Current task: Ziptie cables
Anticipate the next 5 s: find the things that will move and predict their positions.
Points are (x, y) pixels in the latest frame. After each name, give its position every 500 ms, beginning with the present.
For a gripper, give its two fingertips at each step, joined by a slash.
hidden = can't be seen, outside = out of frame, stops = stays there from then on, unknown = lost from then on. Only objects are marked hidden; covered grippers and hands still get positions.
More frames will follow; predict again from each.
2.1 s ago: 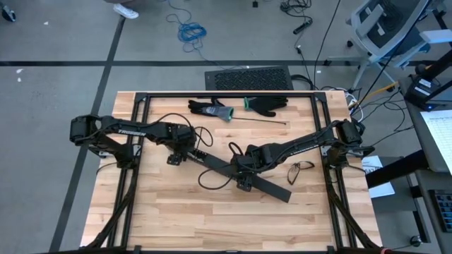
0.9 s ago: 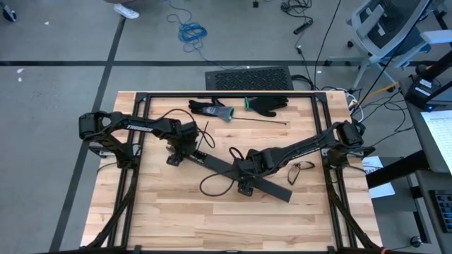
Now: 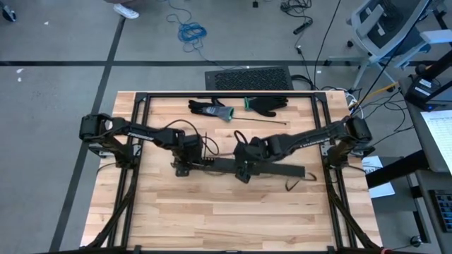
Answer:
flat black duct cover: (260, 168) (264, 167) (263, 165) (263, 165) (263, 164) (263, 164) (268, 164) (272, 164) stops
robot's right gripper: (237, 170)/(243, 157) (236, 165)/(242, 153) (238, 161)/(240, 155) (238, 162)/(238, 162) (230, 163)/(230, 163) (230, 165)/(230, 165) (237, 166)/(237, 166) (243, 166)/(243, 166) (247, 166)/(247, 166) (248, 166)/(248, 166) (241, 166)/(241, 166)

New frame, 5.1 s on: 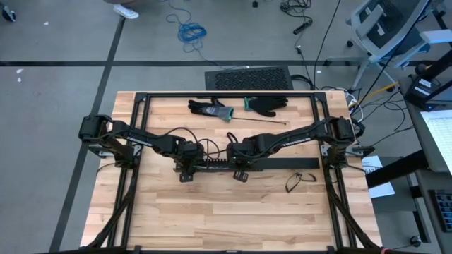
robot's left gripper: (193, 163)/(193, 173) (194, 163)/(194, 173) (194, 163)/(194, 172) (194, 162)/(195, 172) (194, 162)/(194, 172) (194, 162)/(195, 172) (195, 162)/(195, 172) (195, 162)/(195, 172) (195, 157)/(195, 172) (222, 157)/(221, 172) (223, 157)/(222, 172)
robot's right gripper: (239, 166)/(239, 166) (233, 167)/(233, 167) (229, 169)/(229, 169) (225, 160)/(225, 160) (242, 164)/(242, 164) (237, 165)/(237, 165) (234, 166)/(234, 166) (236, 157)/(236, 157) (238, 157)/(238, 157) (253, 143)/(253, 143) (268, 127)/(268, 127)

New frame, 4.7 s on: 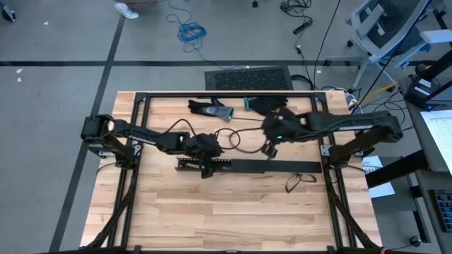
robot's right gripper: (263, 133)/(263, 133) (267, 127)/(267, 127) (266, 127)/(266, 127) (264, 127)/(264, 127) (264, 127)/(264, 127) (254, 135)/(254, 135) (246, 156)/(246, 156) (242, 160)/(242, 160) (237, 163)/(237, 163) (243, 159)/(243, 159) (247, 163)/(247, 163)

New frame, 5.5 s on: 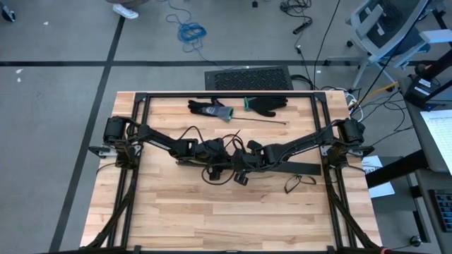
robot's left gripper: (231, 158)/(231, 168) (231, 159)/(231, 169) (228, 155)/(225, 171) (209, 148)/(206, 165) (192, 151)/(188, 167) (188, 151)/(186, 166) (187, 154)/(185, 165) stops
robot's right gripper: (238, 163)/(238, 163) (238, 163)/(238, 163) (238, 163)/(238, 163) (238, 163)/(238, 163) (237, 163)/(237, 163) (237, 163)/(237, 163) (237, 163)/(237, 163) (235, 162)/(235, 162) (251, 159)/(251, 158) stops

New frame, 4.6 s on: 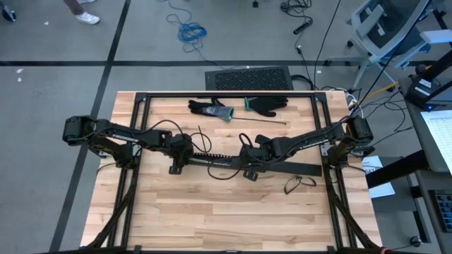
robot's left gripper: (188, 157)/(186, 166) (188, 155)/(187, 164) (188, 155)/(187, 164) (188, 156)/(187, 165) (188, 156)/(187, 165) (188, 156)/(187, 165) (188, 156)/(187, 165) (188, 156)/(187, 165) (186, 154)/(185, 169) (199, 148)/(197, 164) (216, 152)/(212, 168)
robot's right gripper: (248, 159)/(248, 159) (248, 162)/(248, 162) (242, 164)/(242, 164) (234, 163)/(234, 163) (227, 161)/(227, 161) (243, 165)/(243, 165) (237, 165)/(237, 165) (231, 160)/(231, 160) (231, 156)/(231, 156) (235, 158)/(235, 158) (250, 148)/(250, 148)

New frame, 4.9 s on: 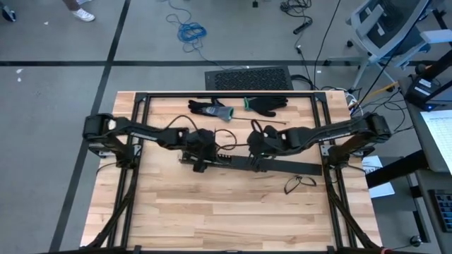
robot's left gripper: (217, 150)/(213, 166) (223, 152)/(220, 168) (229, 154)/(226, 170) (231, 154)/(228, 170) (232, 156)/(230, 169) stops
robot's right gripper: (249, 149)/(249, 149) (251, 148)/(251, 148) (251, 148)/(251, 148) (251, 147)/(251, 147) (249, 147)/(249, 147) (248, 152)/(248, 152) (241, 163)/(241, 163) (239, 158)/(239, 158) (248, 161)/(248, 161) (262, 161)/(262, 161) (269, 162)/(269, 162)

